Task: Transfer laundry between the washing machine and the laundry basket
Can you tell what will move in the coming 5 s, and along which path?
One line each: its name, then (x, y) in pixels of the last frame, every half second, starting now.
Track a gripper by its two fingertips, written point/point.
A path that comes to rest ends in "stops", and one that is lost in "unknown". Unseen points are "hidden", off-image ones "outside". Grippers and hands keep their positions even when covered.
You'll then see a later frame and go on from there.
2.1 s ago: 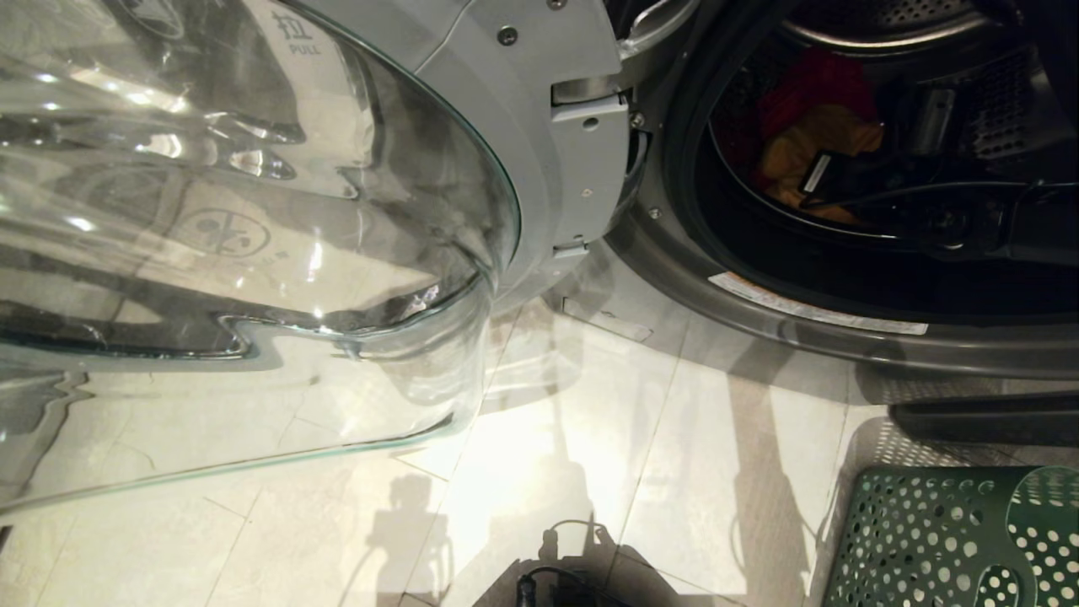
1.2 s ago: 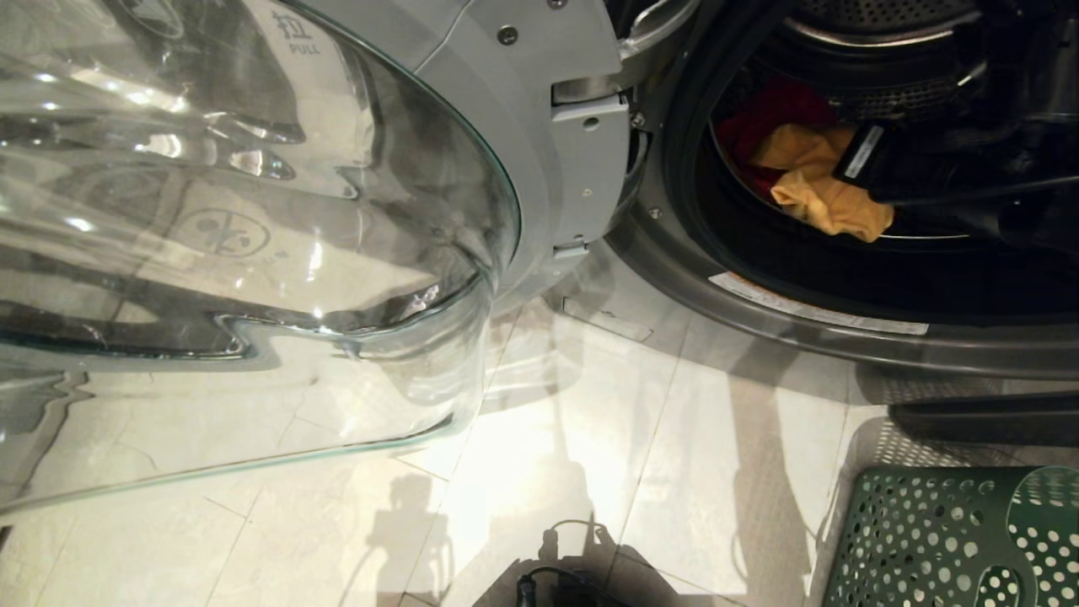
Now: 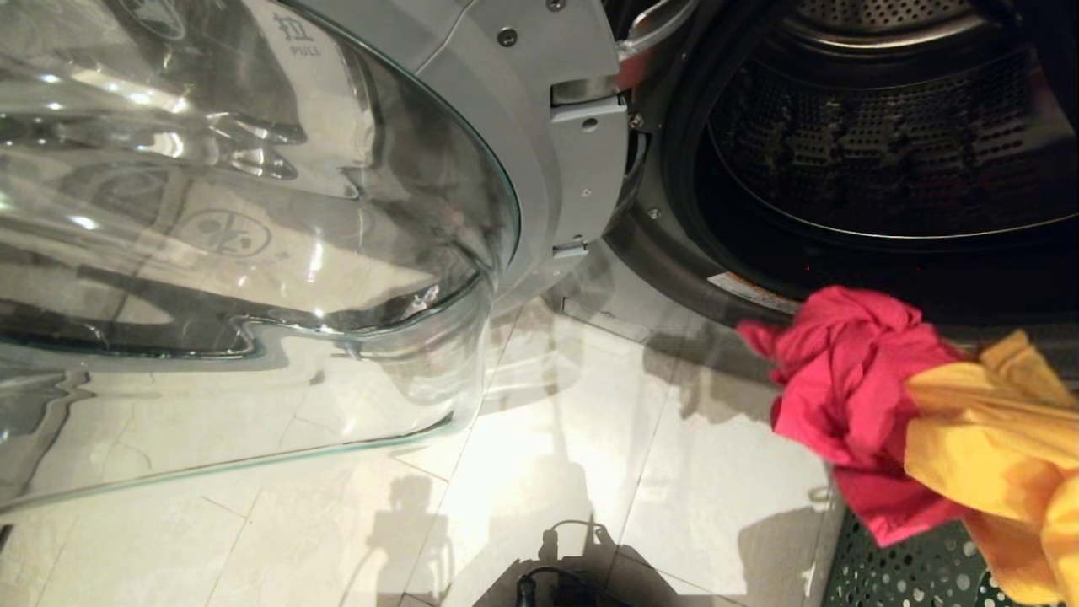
yellow garment: (1015, 464) (1040, 511) (1062, 512) (1070, 494) (1062, 497) (1051, 502) (1033, 501) (997, 491) (906, 477) (833, 415) (780, 409)
red garment: (863, 405) (939, 444) (977, 479) (982, 476) (963, 444) (939, 454) (953, 480) (867, 442) (822, 442) (753, 359) (719, 350)
round glass washing machine door: (236, 211) (236, 211) (231, 212) (167, 273) (84, 409) (33, 537) (25, 553) stops
robot's right gripper: outside outside outside outside outside outside outside (1054, 445)/(1060, 446) (937, 409)/(943, 409) (887, 358)/(892, 359) (872, 358)/(893, 363)

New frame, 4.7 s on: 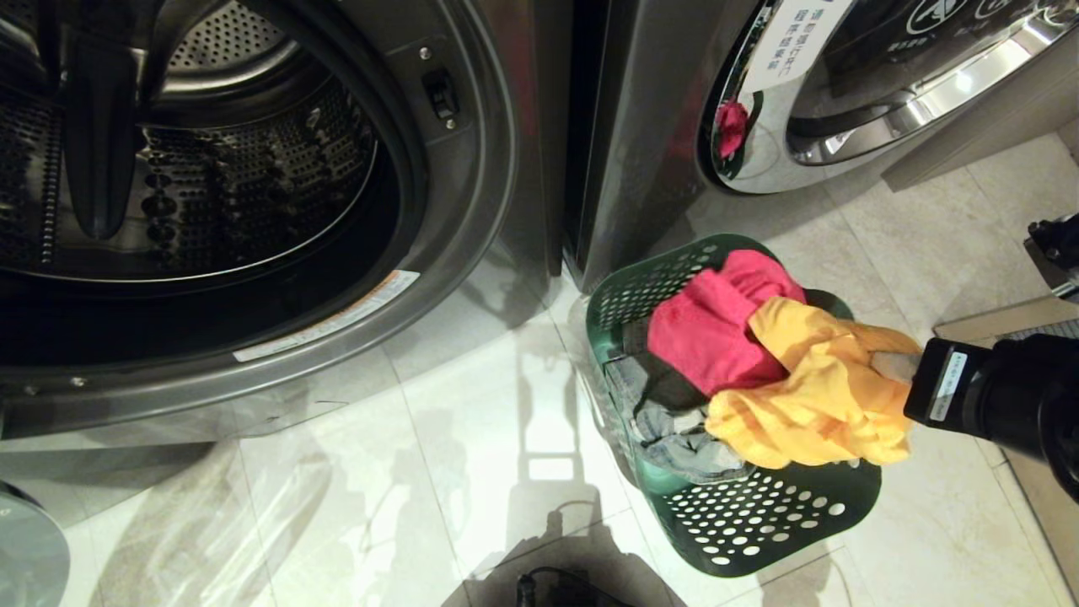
yellow garment: (809, 391) (765, 419) (721, 446) (703, 457) (703, 457) (703, 457) (703, 457) (703, 457) (703, 457) (699, 465) (693, 480)
red garment: (728, 327) (714, 362) (700, 396) (695, 410) (695, 410) (695, 410) (695, 410) (695, 410) (695, 410) (691, 420) (684, 438)
robot's right gripper: (883, 356)/(888, 357) (859, 356)/(904, 365) (861, 383)/(946, 391) (959, 477)/(994, 467) outside outside outside outside stops

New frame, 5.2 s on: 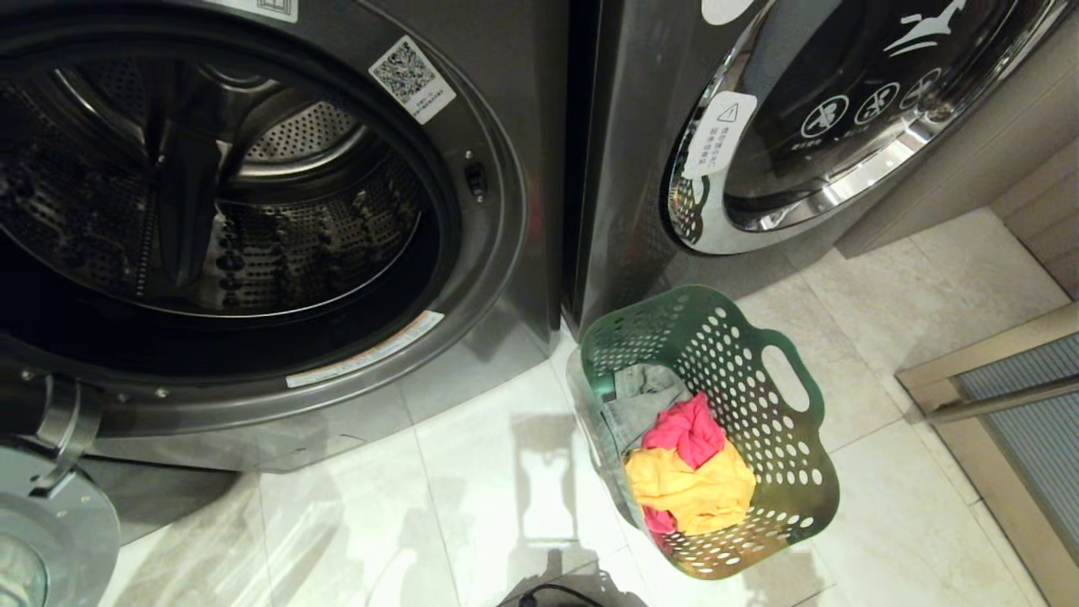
yellow garment: (691, 487) (686, 508) (683, 528) (680, 548) (706, 570) (743, 591) (765, 601) (767, 602) (767, 602) (773, 598) (785, 589)
red garment: (681, 447) (676, 469) (673, 489) (670, 510) (696, 530) (754, 564) (799, 588) (801, 588) (801, 588) (799, 582) (792, 563)
round glass washing machine door: (44, 536) (50, 530) (57, 523) (64, 515) (82, 490) (126, 448) (163, 421) (165, 420) (165, 420) (171, 408) (186, 379)

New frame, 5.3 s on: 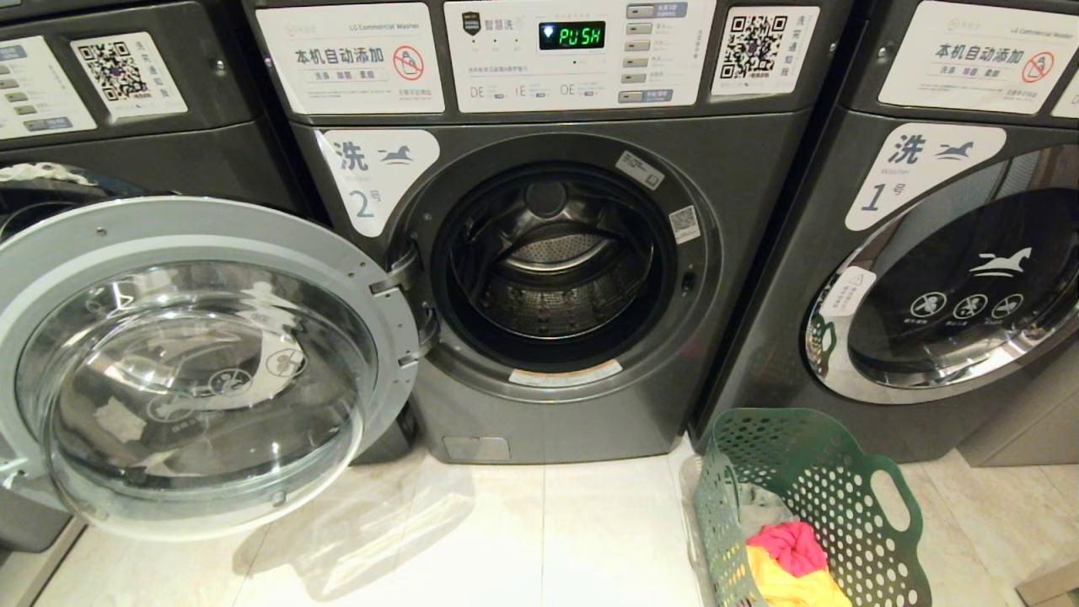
robot's left gripper: outside outside outside outside outside outside outside outside outside (24, 243)/(27, 242) (25, 272)/(27, 270)

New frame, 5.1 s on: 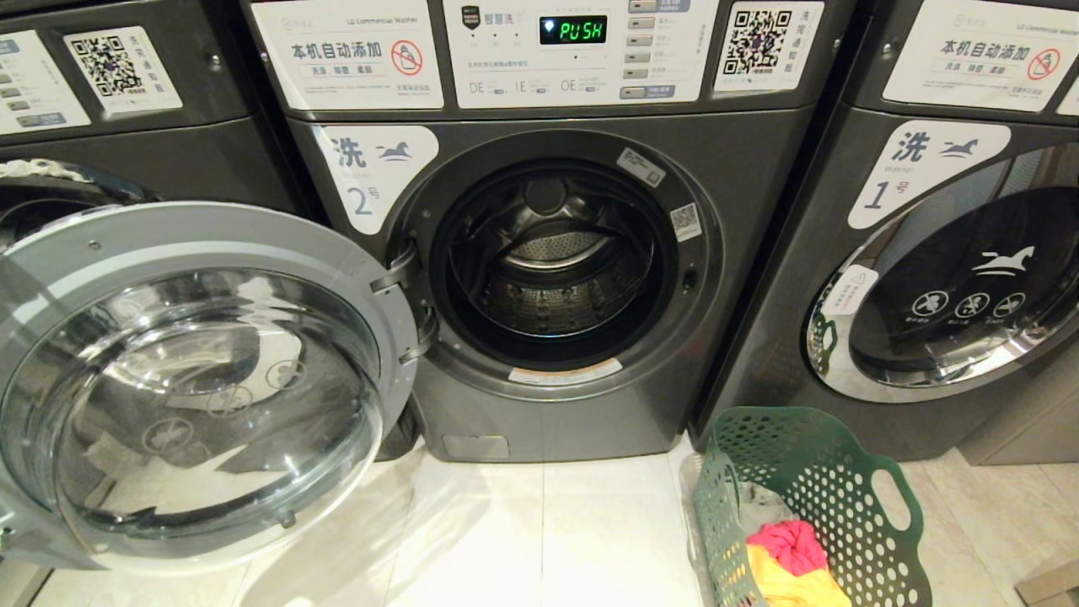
round glass washing machine door: (189, 383) (195, 413) (238, 441) (355, 441) (476, 406) (538, 357) (554, 328) (557, 321) (556, 321) (560, 311) (560, 298)
robot's left gripper: (23, 276)/(26, 274) (21, 287)/(24, 285) (66, 316)/(69, 314) (140, 343)/(143, 341) (313, 342)/(316, 341) (420, 275)/(423, 274) (345, 211)/(348, 210) (274, 120)/(277, 117) (271, 117)/(274, 114) (279, 133)/(282, 131) (259, 138)/(262, 136)
robot's right gripper: outside outside outside outside outside outside (839, 445)/(841, 446) (744, 426)/(745, 427) (703, 445)/(704, 446) (692, 411)/(694, 412) (691, 372)/(692, 372)

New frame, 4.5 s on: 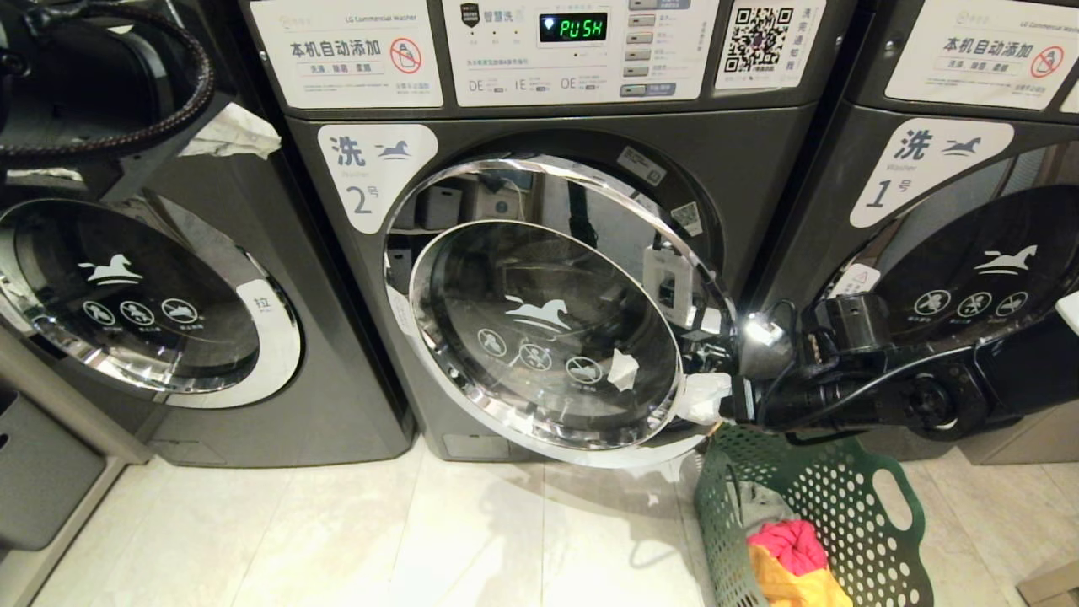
round glass washing machine door: (560, 310) (560, 298) (560, 285) (559, 278) (558, 271) stops
robot's left gripper: (279, 135)/(282, 133) (255, 138)/(259, 136) (150, 265)/(154, 263) outside outside outside outside outside outside outside outside
robot's right gripper: (692, 409)/(693, 410) (691, 369)/(692, 370) (689, 341)/(691, 341) (697, 332)/(699, 333) (696, 319)/(698, 319) (694, 315)/(696, 315) (692, 301)/(694, 302) (690, 306)/(692, 306) (687, 303)/(689, 303) (716, 377)/(718, 377) (816, 423)/(819, 423)

